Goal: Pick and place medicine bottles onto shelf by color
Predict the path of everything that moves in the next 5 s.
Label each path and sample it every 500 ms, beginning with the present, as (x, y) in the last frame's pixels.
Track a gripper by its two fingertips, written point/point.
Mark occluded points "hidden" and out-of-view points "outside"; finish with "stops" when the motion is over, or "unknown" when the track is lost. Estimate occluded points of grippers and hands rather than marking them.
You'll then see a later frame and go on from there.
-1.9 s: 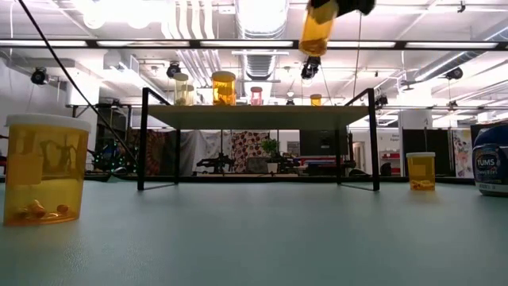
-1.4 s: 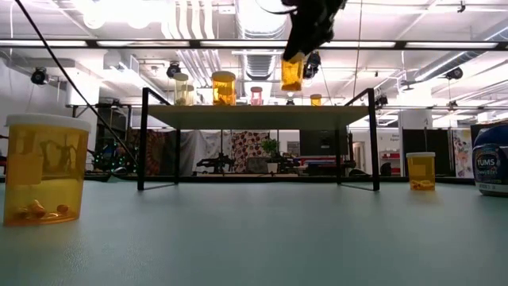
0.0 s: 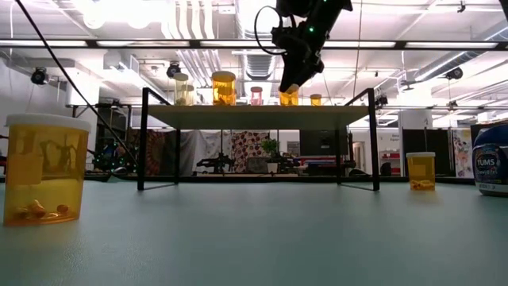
large amber pill bottle: (46, 169) (46, 169) (46, 169) (46, 169) (46, 169) (46, 169) (46, 169) (46, 169) (46, 169) (54, 170) (74, 169)
robot's left gripper: outside outside outside outside outside outside outside outside (19, 144)/outside (24, 142)/outside (30, 128)/outside
robot's right gripper: (282, 91)/(288, 93) (281, 91)/(289, 94) (275, 73)/(283, 77) (272, 29)/(274, 34) (310, 16)/(310, 18) (328, 20)/(328, 21) outside outside/(221, 10) (113, 71)/(144, 92) (29, 122)/(85, 131) (44, 137)/(76, 142)

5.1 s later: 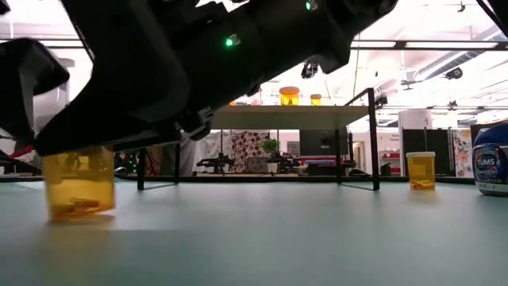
large amber pill bottle: (78, 168) (164, 90) (227, 39) (276, 17) (289, 65) (294, 75) (294, 82) (294, 90) stops
robot's left gripper: (32, 117)/outside (110, 23)/outside outside outside outside stops
robot's right gripper: (53, 138)/(82, 141) (132, 70)/(147, 83) outside/(243, 3) (260, 2)/(275, 12) (279, 68)/(293, 70) (284, 69)/(298, 73) (287, 84)/(301, 89) (283, 87)/(297, 91) (283, 87)/(297, 90) (282, 82)/(300, 87) (282, 51)/(296, 62)

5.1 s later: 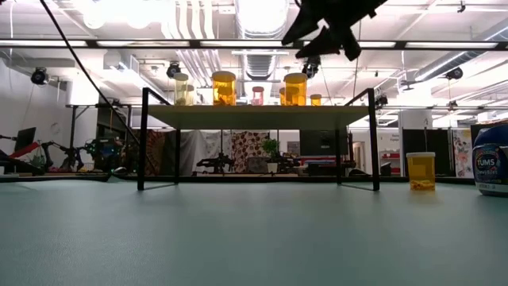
slim amber pill bottle: (316, 104) (316, 104) (316, 104) (316, 104) (316, 104) (316, 104) (316, 104) (316, 104) (316, 104) (313, 91) (302, 54)
robot's right gripper: (282, 45)/(295, 56) outside/(284, 1) (355, 27)/(359, 33) (409, 51)/(412, 53) (354, 51)/(359, 56) (313, 60)/(313, 63) (318, 92)/(319, 94) (314, 101)/(315, 103) (313, 101)/(314, 102) (310, 90)/(311, 92) (303, 45)/(304, 48)

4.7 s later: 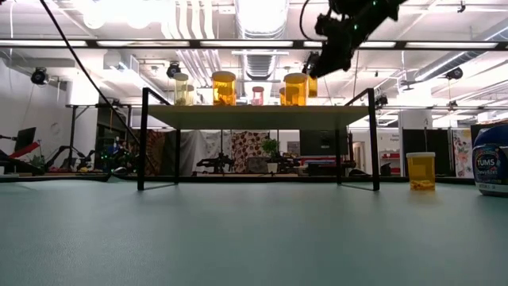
slim amber pill bottle: (312, 85) (296, 34) (261, 53) (258, 71) (257, 86) (257, 92) stops
robot's right gripper: (310, 77)/(311, 79) (295, 24)/(295, 29) (259, 39)/(263, 44) (252, 67)/(256, 70) (253, 76)/(257, 77) (252, 82)/(258, 84) (253, 79)/(260, 81) (253, 56)/(258, 59) (255, 72)/(255, 72) stops

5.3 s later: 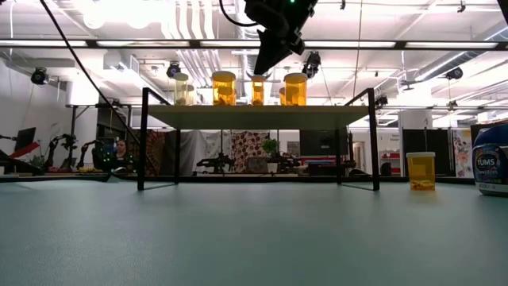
blue TUMS bottle: (498, 160) (498, 160) (498, 160) (498, 160) (498, 160) (498, 160) (482, 127) (456, 72) (431, 17) (367, 10) (351, 35)
robot's right gripper: (256, 74)/(256, 74) (269, 50)/(269, 50) (332, 38)/(332, 38) (419, 62)/(419, 62) (496, 113)/(504, 112) (495, 134)/outside (497, 152)/outside (506, 136)/outside outside/(461, 21) outside (335, 22)/(327, 31)

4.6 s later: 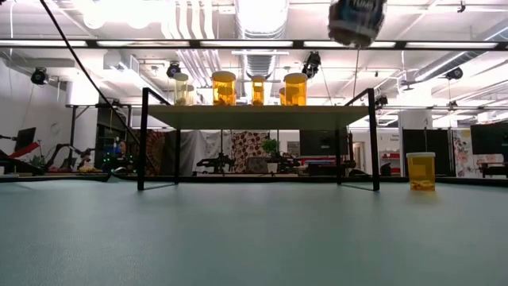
blue TUMS bottle: (357, 15) (350, 40) (342, 66) (342, 77) (338, 80) (336, 82) stops
robot's right gripper: outside/(360, 5) (333, 28)/(326, 37) (345, 54)/(339, 61) (350, 67)/(343, 72) (345, 72)/(338, 76) (343, 79)/(335, 83) (340, 73)/(330, 79) (342, 73)/(332, 79) (342, 66)/(334, 73) (334, 26)/(337, 36) (369, 10)/(378, 18)

